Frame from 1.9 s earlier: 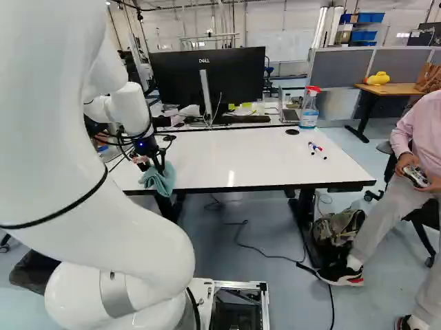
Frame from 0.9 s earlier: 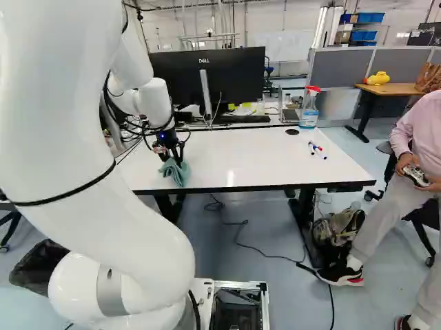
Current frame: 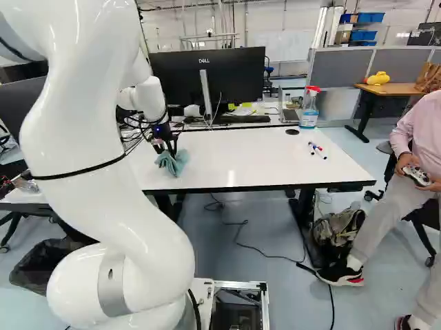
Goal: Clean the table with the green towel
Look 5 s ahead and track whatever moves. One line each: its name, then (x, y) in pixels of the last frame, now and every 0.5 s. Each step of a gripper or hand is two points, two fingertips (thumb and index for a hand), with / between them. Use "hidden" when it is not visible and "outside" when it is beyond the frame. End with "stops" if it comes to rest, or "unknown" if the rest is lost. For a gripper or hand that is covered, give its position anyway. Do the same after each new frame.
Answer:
green towel: (172, 162) (163, 164) (156, 169) (155, 174) (164, 177) (171, 176) (172, 173) (168, 167) (161, 163) (150, 165) (139, 166)
robot gripper: (170, 159)/(175, 159) (160, 161)/(165, 161) (152, 166)/(157, 165) (153, 172)/(158, 171) (162, 174)/(167, 173) (170, 173)/(175, 172) (171, 169)/(176, 168) (167, 163)/(172, 162) (160, 159)/(165, 159) (149, 160)/(154, 160) (139, 162)/(143, 161)

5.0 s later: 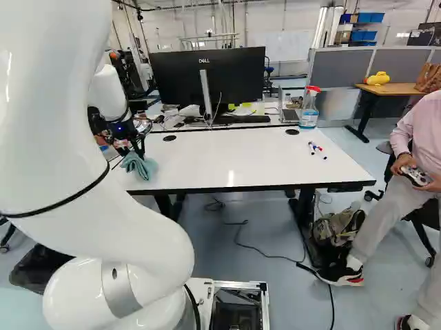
green towel: (139, 166) (140, 164) (141, 163) (143, 162) (150, 161) (158, 160) (165, 159) (168, 165) (168, 166) (171, 167) (175, 166)
robot gripper: (139, 162)/(143, 161) (140, 160)/(145, 159) (141, 158)/(146, 158) (143, 157)/(147, 156) (150, 156)/(155, 155) (157, 155)/(162, 155) (165, 155)/(170, 154) (167, 162)/(172, 161) (167, 163)/(172, 162) (170, 163)/(175, 163) (174, 162)/(179, 161)

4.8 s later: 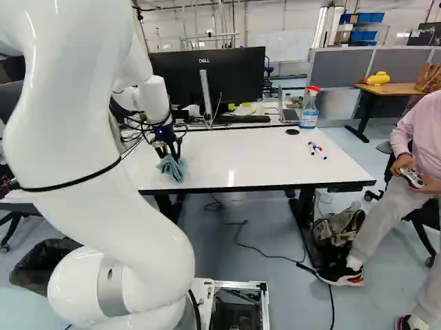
green towel: (173, 168) (178, 163) (174, 160) (167, 161) (158, 164) (154, 170) (161, 169) (162, 168) (152, 167) (140, 170) (136, 170)
robot gripper: (172, 164)/(177, 163) (177, 158)/(182, 158) (173, 156)/(177, 155) (164, 157)/(169, 156) (154, 160)/(159, 159) (152, 166)/(156, 166) (159, 166)/(164, 165) (161, 164)/(165, 163) (150, 163)/(154, 162) (138, 166)/(143, 165) (134, 166)/(139, 166)

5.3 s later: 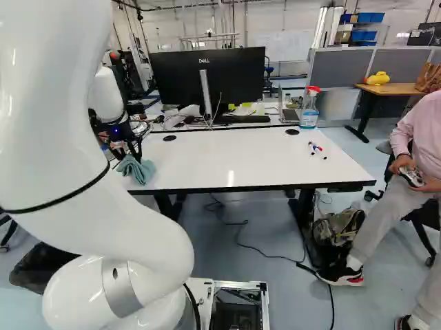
green towel: (136, 169) (147, 160) (158, 154) (172, 149) (184, 145) (197, 140) (207, 137) (217, 133) (227, 130) (236, 128) (245, 125)
robot gripper: (136, 165)/(141, 164) (147, 155)/(151, 154) (159, 149)/(164, 148) (172, 145)/(177, 144) (184, 141)/(189, 140) (196, 136)/(201, 136) (207, 133)/(211, 132) (216, 129)/(221, 129) (226, 127)/(230, 126) (236, 124)/(240, 124) (245, 122)/(249, 121)

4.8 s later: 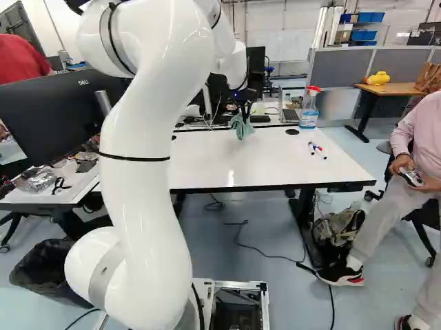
green towel: (242, 126) (250, 124) (251, 131) (252, 138) stops
robot gripper: (242, 123)/(246, 122) (250, 120)/(254, 120) (245, 118)/(261, 120) (240, 115)/(268, 121) (236, 116)/(264, 122) (227, 118)/(255, 123) (217, 121)/(245, 125) (207, 123)/(236, 127) (198, 126)/(227, 129) (193, 130)/(223, 134) (189, 135)/(220, 139)

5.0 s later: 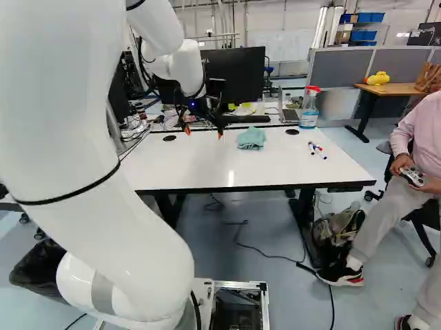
white game controller: (413, 177) (413, 177) (414, 177) (420, 181) (434, 185) (440, 185) stops
robot gripper: (189, 135)/(220, 139) (184, 141)/(216, 144) (178, 147)/(212, 151) (176, 148)/(211, 153) (178, 150)/(212, 154) (181, 151)/(215, 155) (184, 153)/(217, 156) (187, 154)/(220, 158) stops
hand on the left: (408, 168)/(399, 175) (408, 168)/(399, 175) (408, 168)/(399, 175) (414, 173)/(405, 181) (432, 181)/(428, 190) (440, 183)/(439, 193) stops
hand on the right: (424, 176)/(410, 187) (424, 177)/(410, 187) (426, 177)/(411, 188) (432, 180)/(419, 192) outside outside outside outside outside outside outside

